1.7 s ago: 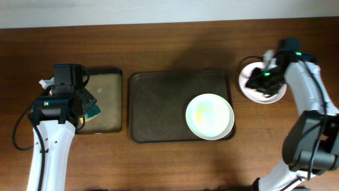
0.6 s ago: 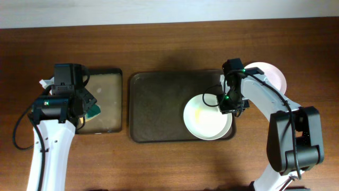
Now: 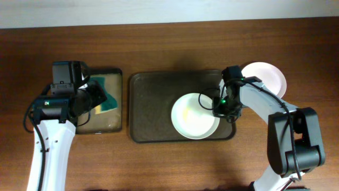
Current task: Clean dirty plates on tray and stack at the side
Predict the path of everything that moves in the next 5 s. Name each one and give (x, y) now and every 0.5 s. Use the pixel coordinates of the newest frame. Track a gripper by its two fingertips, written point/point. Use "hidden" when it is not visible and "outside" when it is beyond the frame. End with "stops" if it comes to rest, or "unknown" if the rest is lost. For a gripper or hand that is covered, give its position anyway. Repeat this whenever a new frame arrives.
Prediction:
pale green-white plate: (195, 116) (173, 115) (169, 115) (168, 115) (168, 116) (168, 116) (167, 116) (167, 116) (165, 116) (168, 110) (175, 101)
green and yellow sponge: (103, 95) (150, 104) (164, 109) (165, 111) (165, 112) (165, 111) (164, 108) (164, 105) (153, 112) (127, 102) (104, 91)
robot's left gripper: (97, 95)/(97, 95) (149, 99)/(149, 99) (161, 105)/(161, 105) (144, 111)/(157, 111) (154, 105)/(166, 103) (163, 113)/(165, 113) (144, 113)/(144, 113) (163, 105)/(163, 105) (148, 117)/(148, 117) (120, 96)/(120, 96) (99, 89)/(99, 89)
robot's right gripper: (215, 116)/(217, 116) (192, 114)/(192, 114) (191, 114)/(191, 114) (190, 115)/(190, 115) (190, 115)/(190, 115) (190, 115)/(191, 115) (189, 115)/(189, 115) (190, 115)/(190, 115) (189, 115)/(190, 115) (190, 117)/(190, 117) (199, 92)/(199, 92)

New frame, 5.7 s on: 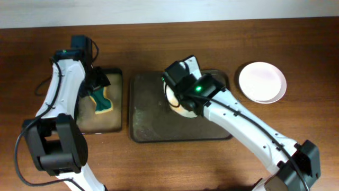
pale green-white plate: (186, 94) (181, 76) (191, 86) (190, 88) (223, 82) (257, 76) (263, 78) (263, 82) stops
robot's left gripper: (89, 93)/(105, 85) (80, 87)/(105, 75) stops
robot's right gripper: (205, 82)/(205, 82) (190, 68)/(190, 68) (203, 73)/(203, 73) (209, 74)/(210, 74) (283, 77)/(283, 77) (285, 84)/(285, 84) (278, 84)/(298, 97) (251, 104)/(269, 120) (237, 145)/(257, 154) (237, 153)/(260, 158) (227, 153)/(252, 134)

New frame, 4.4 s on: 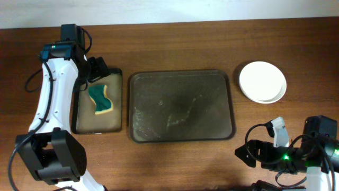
robot's left gripper: (80, 87)/(105, 75) (80, 87)/(105, 75) (80, 87)/(105, 75) (80, 87)/(105, 75) (80, 87)/(105, 75) (80, 87)/(105, 75) (80, 87)/(105, 75) (78, 94)/(103, 82) (88, 96)/(116, 90) (78, 123)/(109, 121) (78, 117)/(109, 116)
robot's right gripper: (236, 153)/(258, 158) (230, 150)/(254, 137) (220, 147)/(245, 125) (219, 127)/(244, 111) (241, 115)/(269, 114) stops

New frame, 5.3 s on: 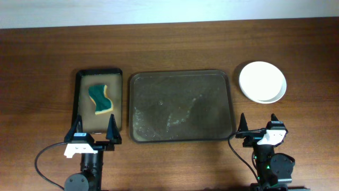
robot's left gripper: (81, 115)/(111, 114) (89, 120)/(117, 120) (89, 121)/(118, 121) (86, 121)/(115, 121) stops

